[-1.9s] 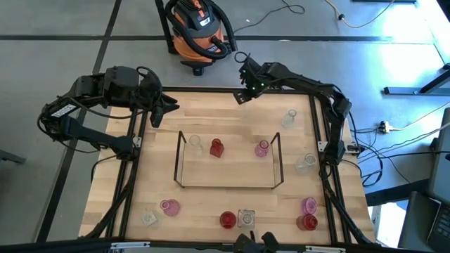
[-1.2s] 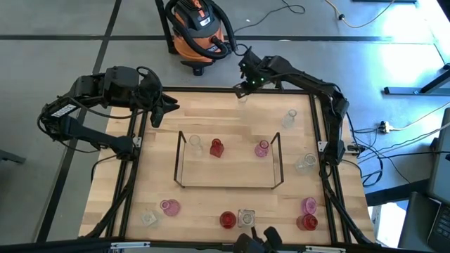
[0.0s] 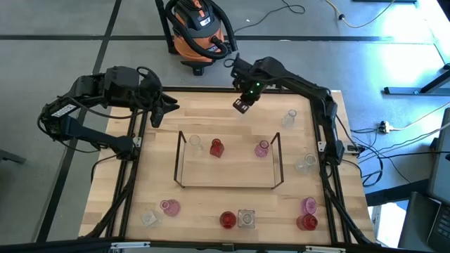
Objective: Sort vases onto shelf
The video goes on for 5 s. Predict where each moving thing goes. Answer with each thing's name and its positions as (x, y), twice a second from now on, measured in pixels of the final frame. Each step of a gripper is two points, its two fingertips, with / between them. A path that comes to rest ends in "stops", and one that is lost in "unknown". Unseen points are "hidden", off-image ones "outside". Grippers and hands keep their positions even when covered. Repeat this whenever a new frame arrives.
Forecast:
small clear glass vase: (243, 113) (240, 141) (241, 146) stops
robot's left gripper: (177, 102)/(179, 106) (177, 101)/(179, 105) (177, 101)/(179, 105) (177, 101)/(179, 105) (177, 101)/(179, 106) (177, 101)/(179, 106) (177, 101)/(179, 106) (177, 101)/(179, 105) (177, 101)/(179, 106) (156, 148)/(157, 152) (158, 187)/(161, 191)
robot's right gripper: (245, 105)/(246, 105) (241, 132)/(241, 132) (245, 140)/(245, 140) (244, 140)/(245, 139) (242, 141)/(242, 140) (242, 142)/(243, 141) (243, 142)/(243, 141) (243, 144)/(245, 138) (240, 128)/(242, 122) (244, 117)/(247, 111) (243, 111)/(246, 105)

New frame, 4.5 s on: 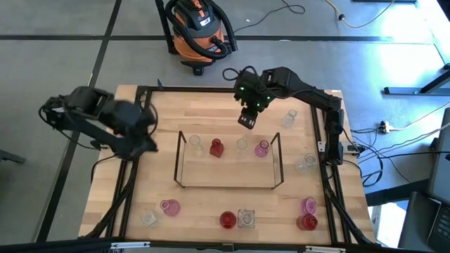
round pink narrow-necked vase: (170, 207) (170, 207) (170, 207) (170, 207) (186, 192) (202, 177) (215, 164) (214, 169) (216, 172) stops
robot's left gripper: (156, 148)/(157, 152) (158, 187)/(161, 191) (162, 201)/(165, 204) (162, 202)/(165, 205) (162, 205)/(162, 206) (177, 162)/(177, 163) (205, 158)/(205, 158) (207, 163)/(207, 163) (211, 164)/(212, 166) (210, 160)/(212, 163) (188, 123)/(190, 126)
robot's right gripper: (244, 117)/(247, 111) (243, 111)/(246, 105) (244, 113)/(247, 107) (245, 115)/(247, 109) (231, 129)/(231, 123) (224, 140)/(223, 134) (253, 107)/(256, 100) (261, 104)/(264, 97) (261, 105)/(264, 99) (260, 110)/(262, 104) (242, 148)/(239, 140)

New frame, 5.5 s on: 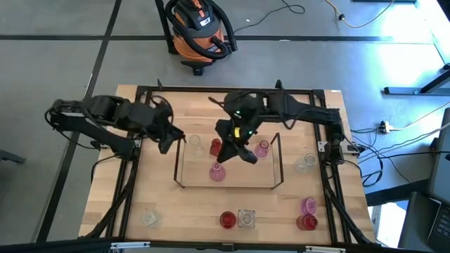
round pink narrow-necked vase: (217, 172) (217, 172) (217, 172) (217, 172) (217, 172) (217, 172) (217, 172) (217, 172) (217, 172) (220, 172) (229, 170)
robot's left gripper: (184, 134)/(185, 137) (178, 134)/(179, 137) (159, 122)/(159, 126) (157, 123)/(157, 126) (157, 125)/(157, 128) stops
robot's right gripper: (220, 161)/(219, 161) (215, 162)/(215, 162) (212, 162)/(211, 157) (212, 166)/(212, 165) (214, 171)/(212, 163) (214, 171)/(212, 161) (216, 171)/(213, 162) (218, 173)/(215, 164) (216, 171)/(214, 166) (223, 172)/(221, 166) (227, 169)/(226, 162)

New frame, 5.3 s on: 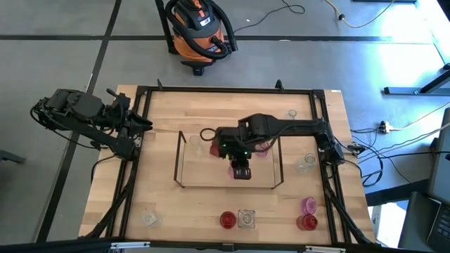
round pink narrow-necked vase: (236, 170) (246, 169) (256, 168) (263, 167) (264, 167) (263, 168) (263, 166) stops
robot's left gripper: (154, 125)/(154, 128) (154, 125)/(154, 128) (153, 124)/(153, 128) (153, 121)/(153, 125) (153, 118)/(154, 121) (153, 118)/(154, 121) (154, 117)/(155, 120) stops
robot's right gripper: (235, 170)/(235, 164) (244, 165)/(245, 158) (256, 154)/(258, 148) (262, 162)/(263, 156) (265, 164)/(265, 157) (264, 167)/(264, 161) (264, 164)/(264, 158) (264, 165)/(265, 158) (266, 165)/(267, 157) (273, 161)/(274, 153) (291, 173)/(296, 166)

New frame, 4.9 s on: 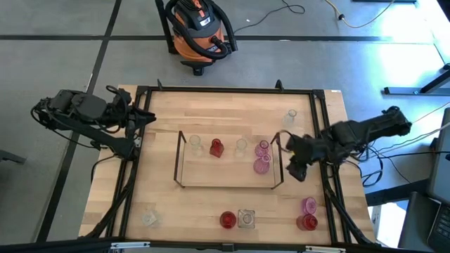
short pink glass vase: (309, 206) (309, 206) (309, 206) (308, 207) (307, 209) (306, 212) (305, 211) (304, 206) (299, 197) (271, 216) (269, 220)
robot's right gripper: (287, 169)/(291, 162) (305, 188)/(312, 185) (306, 202)/(314, 201) (305, 204)/(314, 202) (308, 204)/(316, 202) (305, 209)/(314, 207) (303, 210)/(311, 208) (303, 207)/(307, 206) (302, 198)/(305, 197) (298, 191)/(299, 191) (279, 198)/(281, 195)

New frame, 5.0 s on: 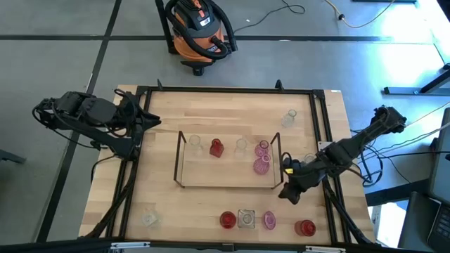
robot's left gripper: (161, 119)/(162, 122) (161, 126)/(162, 129) stops
robot's right gripper: (279, 198)/(281, 195) (270, 222)/(276, 217) (260, 221)/(268, 217) (259, 219)/(266, 215) (271, 216)/(279, 211) (272, 219)/(280, 213) (269, 220)/(277, 215) (269, 219)/(275, 216) (271, 219)/(271, 219) (272, 219)/(272, 219) (271, 211)/(272, 211)

